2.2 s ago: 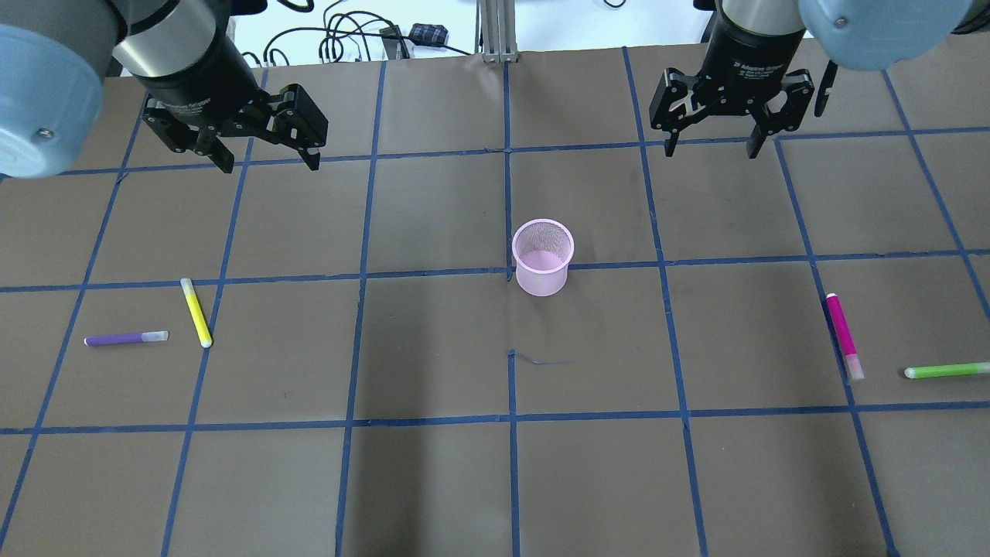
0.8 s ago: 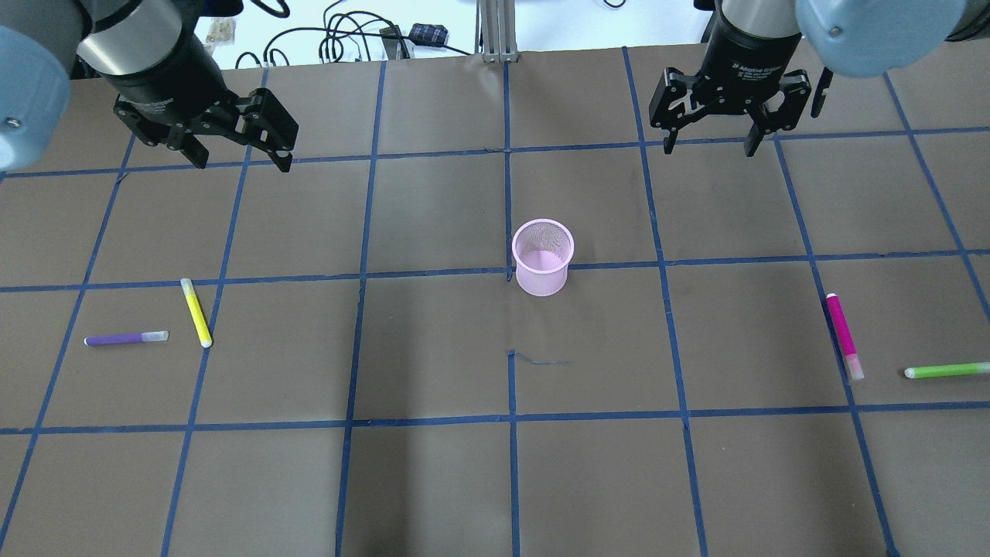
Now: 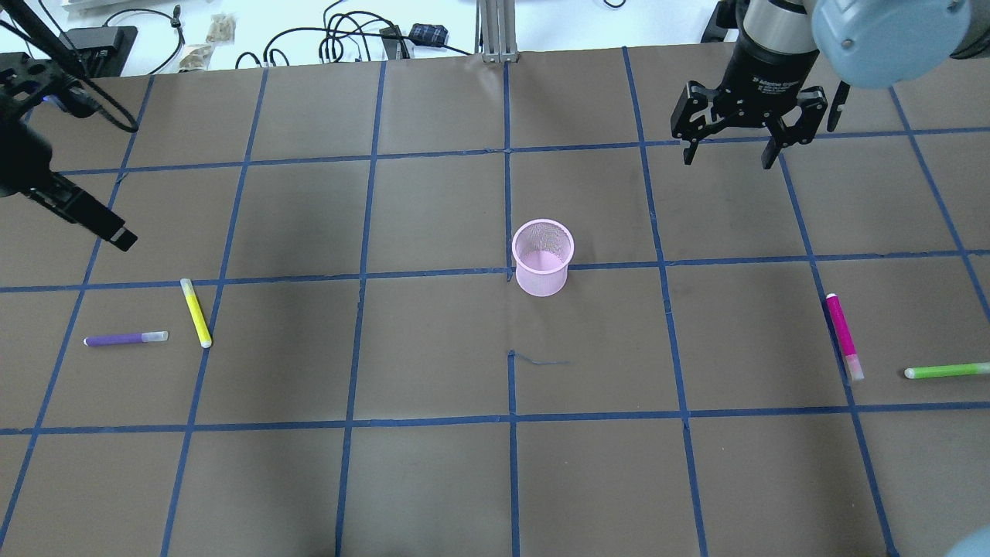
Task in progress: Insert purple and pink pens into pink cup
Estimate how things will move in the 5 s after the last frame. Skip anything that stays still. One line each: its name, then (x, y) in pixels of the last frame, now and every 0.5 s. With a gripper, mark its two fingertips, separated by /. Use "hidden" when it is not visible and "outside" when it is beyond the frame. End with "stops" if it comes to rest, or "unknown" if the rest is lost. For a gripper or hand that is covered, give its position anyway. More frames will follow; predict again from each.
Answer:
pink pen: (845, 336) (845, 336) (845, 336) (845, 336) (845, 336) (845, 333) (837, 311) (759, 245) (654, 200) (588, 185) (547, 178)
purple pen: (125, 337) (125, 337) (125, 337) (125, 337) (125, 337) (125, 337) (125, 338) (117, 326) (107, 288) (123, 235) (172, 202)
robot's left gripper: (85, 215)/(133, 243) (71, 241)/(90, 284) (86, 271)/(90, 320) (96, 286)/(94, 336) (100, 306)/(95, 355) (107, 318)/(98, 365) (114, 329)/(108, 356) (102, 332)/(101, 338) (71, 288)/(70, 292) (82, 233)/(81, 236) (142, 198)/(142, 202)
robot's right gripper: (689, 160)/(761, 164) (725, 197)/(791, 202) (770, 253)/(832, 253) (804, 300)/(861, 298) (811, 309)/(861, 308) (826, 309)/(843, 309) (832, 287)/(843, 287) (747, 204)/(758, 203) (633, 167)/(644, 165) (564, 151)/(576, 149) (539, 131)/(550, 130)

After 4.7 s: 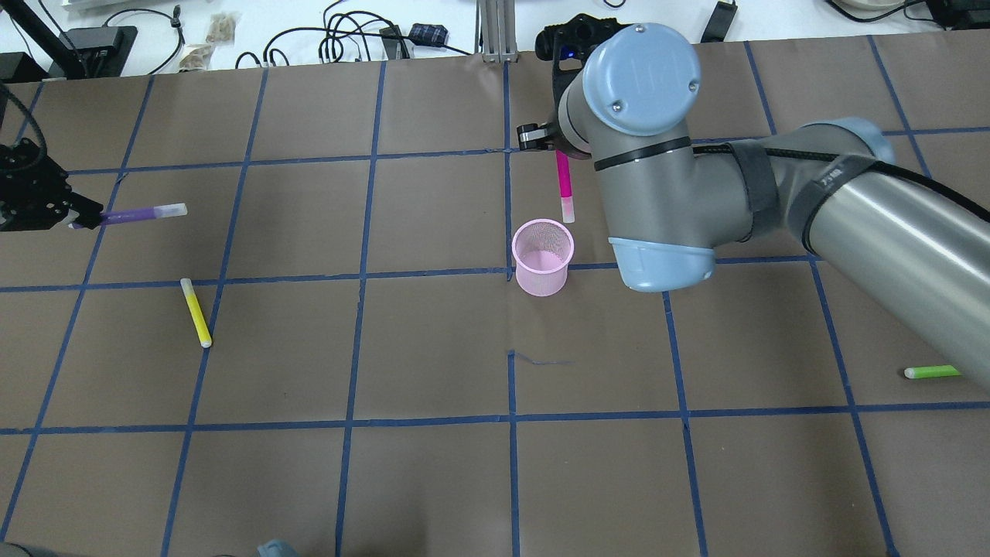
pink pen: (565, 179) (537, 177) (536, 203) (536, 224) (536, 238) (535, 251) (535, 251) (535, 251) hidden hidden hidden
purple pen: (128, 217) (196, 194) (230, 192) (256, 192) (278, 191) (302, 191) (388, 201) hidden hidden hidden hidden
robot's left gripper: (100, 217)/(100, 221) (167, 193)/(168, 197) (217, 194)/(218, 197) (212, 195)/(213, 199) (213, 198)/(215, 201) (279, 192)/(281, 195) (371, 196)/(374, 200) (448, 213)/(450, 217) (496, 232)/(497, 237) (514, 234)/(514, 239) (523, 241)/(523, 247)
robot's right gripper: (555, 140)/(566, 138) (529, 137)/(540, 136) (526, 168)/(537, 167) (530, 175)/(545, 174) (561, 145)/(619, 146) (638, 130)/(708, 137) (671, 143)/(751, 148) (689, 165)/(768, 166) (693, 175)/(772, 175) (698, 172)/(777, 172) (716, 169)/(794, 170)

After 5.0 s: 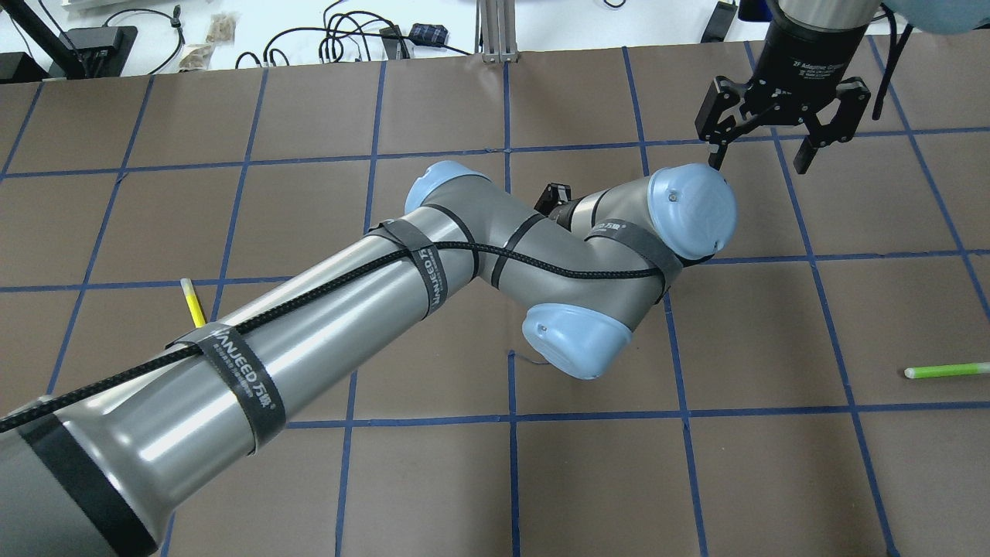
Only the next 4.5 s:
robot's left gripper: (524, 241)/(524, 247) (521, 206)/(519, 252) (436, 121)/(447, 195) (246, 60)/(294, 132) (159, 135)/(230, 175) (210, 195)/(288, 195) (240, 193)/(318, 190) (241, 171)/(319, 167) stops
robot's right gripper: (715, 168)/(794, 170) (718, 168)/(796, 169) (723, 164)/(800, 166) (709, 159)/(787, 160) (686, 155)/(767, 155) (686, 155)/(766, 155) (686, 145)/(765, 144) (684, 136)/(763, 136) (684, 137)/(762, 136) (681, 145)/(758, 144)

